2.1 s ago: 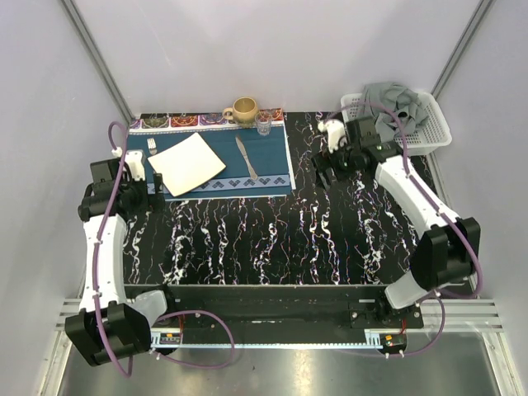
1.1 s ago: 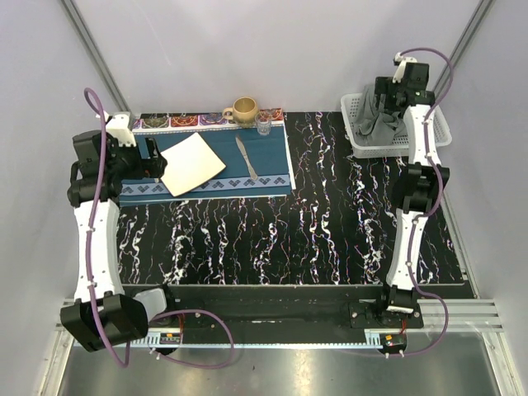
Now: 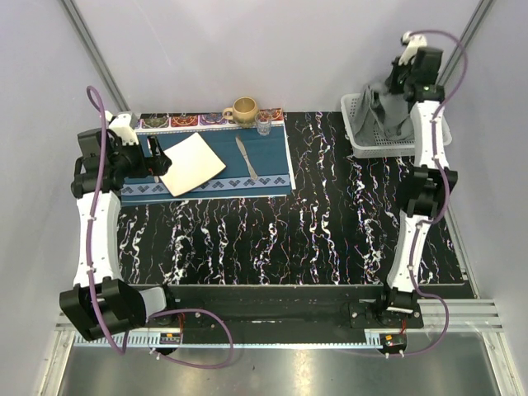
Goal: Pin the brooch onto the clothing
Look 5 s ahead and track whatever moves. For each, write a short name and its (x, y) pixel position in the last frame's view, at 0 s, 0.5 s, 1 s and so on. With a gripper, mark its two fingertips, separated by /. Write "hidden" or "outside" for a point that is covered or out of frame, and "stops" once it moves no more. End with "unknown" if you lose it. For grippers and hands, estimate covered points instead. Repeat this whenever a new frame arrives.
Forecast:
grey button-up shirt: (384, 111) (367, 87) (348, 69) (326, 95) (283, 90) (240, 106) (269, 187) (273, 197) (277, 206) (281, 212) (287, 211)
robot's left gripper: (143, 163)/(170, 161) (139, 158)/(168, 157) (138, 156)/(167, 155) (138, 156)/(167, 154) (138, 153)/(166, 150) (138, 154)/(166, 151) (146, 164)/(173, 167) (167, 185)/(189, 196) (209, 211)/(211, 238) (236, 226)/(229, 242) (248, 234)/(244, 239)
robot's right gripper: (387, 82)/(387, 82) (397, 8)/(397, 8) outside outside outside outside (274, 111)/(274, 111) (305, 189)/(324, 173) (320, 225)/(320, 198) (309, 222)/(307, 207) (310, 206)/(310, 206)

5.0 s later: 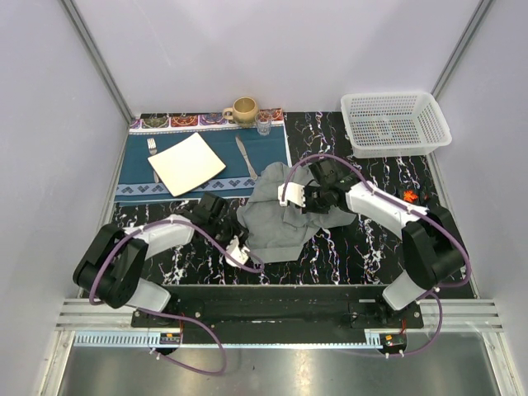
grey button-up shirt: (287, 211) (290, 211) (289, 218) (279, 216) (274, 215) (272, 209) (280, 171) (264, 141) (263, 174) (268, 204) (282, 224)
robot's left gripper: (248, 233)/(243, 240) (236, 237)/(236, 237) (239, 219)/(239, 219) (238, 210)/(238, 210) (235, 207)/(235, 207) (231, 201)/(231, 201) (211, 120)/(211, 120) (175, 83)/(175, 83) (147, 94)/(147, 94) (201, 94)/(201, 94) (195, 118)/(213, 122)
robot's right gripper: (310, 207)/(310, 207) (331, 175)/(331, 175) (319, 190)/(328, 168) (303, 246)/(299, 224) (300, 255)/(296, 239) (296, 223)/(296, 223) (315, 117)/(315, 117) (338, 67)/(338, 67) (357, 56)/(357, 56) (326, 88)/(326, 88) (323, 120)/(341, 109)

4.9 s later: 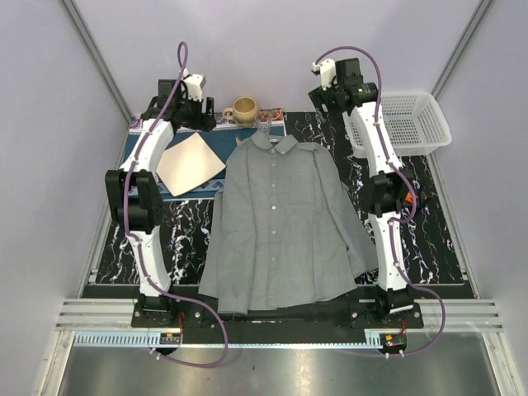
grey button-up shirt: (282, 224) (282, 224) (282, 224) (282, 224) (282, 224) (281, 222) (277, 220) (271, 221) stops
robot's left gripper: (197, 119)/(216, 123) (204, 173)/(218, 187) (218, 261)/(217, 282) (237, 289)/(221, 311) (232, 289)/(232, 289) (166, 154)/(166, 154) (125, 100)/(125, 100) (105, 156)/(105, 156) (96, 182)/(106, 205) (118, 188)/(128, 203) (124, 204)/(137, 216)
robot's right gripper: (320, 116)/(338, 105) (335, 165)/(353, 153) (328, 216)/(342, 205) (324, 218)/(337, 208) (325, 218)/(337, 209) (325, 214)/(337, 205) (326, 213)/(338, 205) (329, 214)/(340, 205) (326, 211)/(341, 201) (330, 214)/(344, 205) (330, 215)/(344, 206)

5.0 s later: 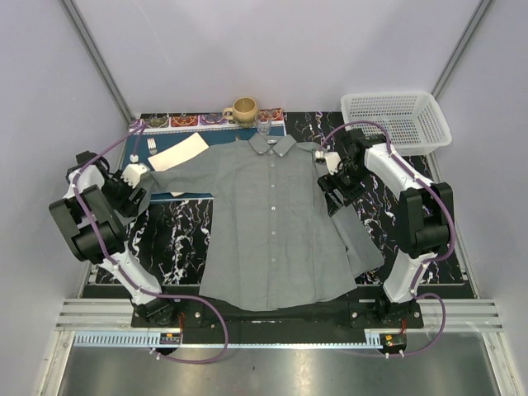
robot's left gripper: (123, 203)/(137, 215) (128, 214)/(128, 214) (96, 194)/(102, 203) (127, 190)/(140, 214) (174, 186)/(185, 211) (175, 186)/(188, 210) (177, 184)/(191, 207) (176, 183)/(193, 201) (171, 183)/(191, 193) (171, 180)/(192, 189) (185, 184)/(203, 198)
robot's right gripper: (330, 215)/(344, 206) (334, 220)/(348, 211) (339, 221)/(353, 211) (354, 239)/(367, 224) (365, 257)/(378, 241) (372, 241)/(372, 241) (335, 209)/(335, 209) (294, 218)/(300, 207) (283, 226)/(295, 210) (270, 229)/(279, 223) (323, 179)/(323, 179)

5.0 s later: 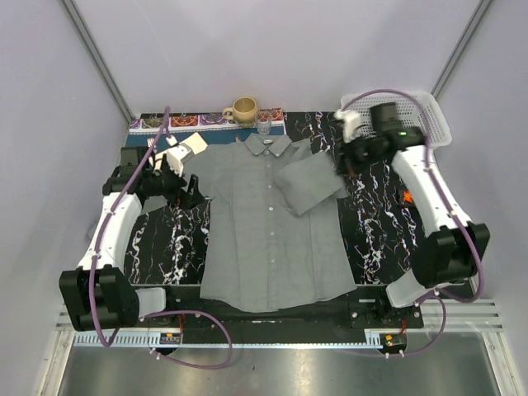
grey button-up shirt: (260, 219) (265, 218) (268, 218) (272, 218) stops
robot's left gripper: (187, 185)/(205, 199) (205, 193)/(218, 206) (205, 193)/(217, 206) (205, 191)/(218, 205) (204, 191)/(218, 205) (204, 193)/(218, 206) (204, 193)/(218, 207) (211, 181)/(224, 192) (228, 167)/(243, 175) (229, 180)/(239, 181) (225, 179)/(236, 180)
robot's right gripper: (335, 174)/(335, 174) (427, 141)/(427, 141) (451, 142)/(451, 142) (452, 154)/(452, 154) (445, 161)/(445, 161) (441, 163)/(441, 163) (438, 184)/(458, 176) (431, 165)/(449, 161) (366, 166)/(371, 164) (339, 175)/(342, 173) (333, 166)/(336, 164)

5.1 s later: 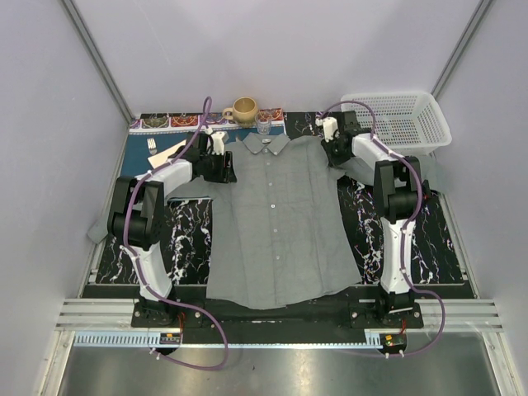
orange maple-leaf brooch: hidden hidden hidden (409, 196) (409, 196) (409, 196) (410, 197) (412, 196) (414, 196) (420, 194) (426, 191)
robot's left gripper: (225, 179)/(236, 180) (220, 168)/(236, 171) (192, 126)/(218, 140) (206, 170)/(225, 187) (213, 175)/(231, 191) (219, 175)/(236, 189) (221, 175)/(237, 188) stops
robot's right gripper: (330, 166)/(333, 164) (326, 165)/(334, 160) (371, 137)/(395, 124) (390, 199)/(411, 191) (405, 198)/(414, 196) (402, 196)/(412, 195) (405, 197)/(417, 196) (405, 198)/(420, 196) (407, 197)/(419, 197) (411, 191)/(421, 190) (409, 188)/(419, 188)

